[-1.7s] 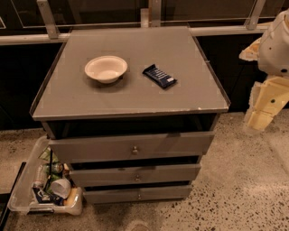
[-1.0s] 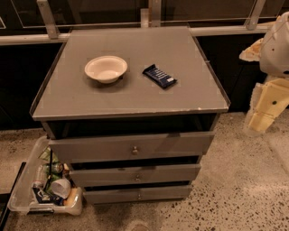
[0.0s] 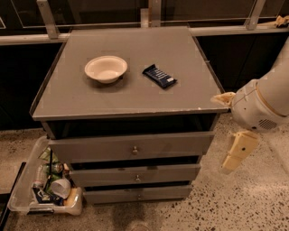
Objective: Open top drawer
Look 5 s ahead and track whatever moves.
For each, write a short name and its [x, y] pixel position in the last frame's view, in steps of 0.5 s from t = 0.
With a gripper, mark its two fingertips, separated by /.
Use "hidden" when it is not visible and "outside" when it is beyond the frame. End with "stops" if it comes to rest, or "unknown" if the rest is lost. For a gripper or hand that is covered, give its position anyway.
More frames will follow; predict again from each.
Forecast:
white gripper with yellow fingers: [211, 100]/[224, 172] [205, 104]/[219, 174] [198, 112]/[207, 177] [191, 118]/[196, 180] [186, 119]/[188, 180] [180, 120]/[180, 178] [180, 122]/[178, 177] [183, 123]/[178, 175] [186, 123]/[178, 174] [186, 123]/[178, 173] [185, 124]/[177, 165]

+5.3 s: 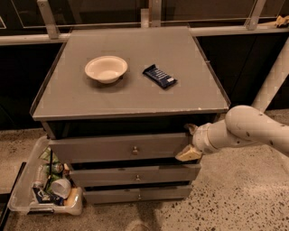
gray top drawer: [132, 126] [132, 127] [132, 128] [132, 128] [132, 129] [132, 129] [132, 129] [132, 130] [132, 132] [132, 133] [132, 134]
white gripper with yellow fingers: [185, 126]/[176, 157] [184, 127]/[179, 148] [183, 128]/[180, 144] [183, 129]/[180, 145] [183, 130]/[179, 145] [183, 131]/[179, 148] [182, 131]/[177, 155] [183, 131]/[177, 160] [184, 133]/[179, 156] [183, 136]/[181, 150] [184, 137]/[181, 152]

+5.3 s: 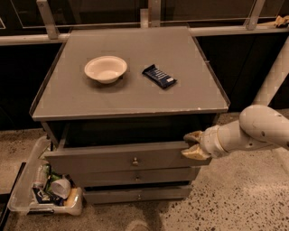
gray top drawer: [132, 134] [132, 135] [132, 135] [132, 136] [132, 137] [132, 139] [132, 140] [132, 140] [132, 142] [133, 142] [133, 146]
white gripper with yellow fingers: [184, 138]/[182, 153] [183, 137]/[181, 162] [182, 136]/[180, 172] [182, 136]/[179, 177] [180, 140]/[178, 169] [179, 144]/[178, 162] [179, 145]/[177, 160] [178, 146]/[177, 160] [177, 148]/[177, 170] [185, 141]/[181, 182] [184, 150]/[182, 182]

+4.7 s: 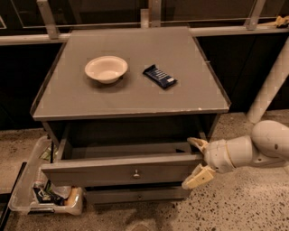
gray top drawer: [133, 143] [133, 148] [133, 155] [133, 157] [133, 157] [133, 159] [132, 162] [133, 165] [133, 169] stops
white gripper with yellow fingers: [187, 139]/[183, 186] [182, 156]/[181, 180] [182, 167]/[182, 183] [181, 171]/[182, 187] [181, 171]/[182, 187] [181, 173]/[181, 192] [181, 175]/[181, 196] [183, 183]/[183, 201] [184, 188]/[185, 207] [185, 191]/[186, 210] [185, 191]/[186, 210]

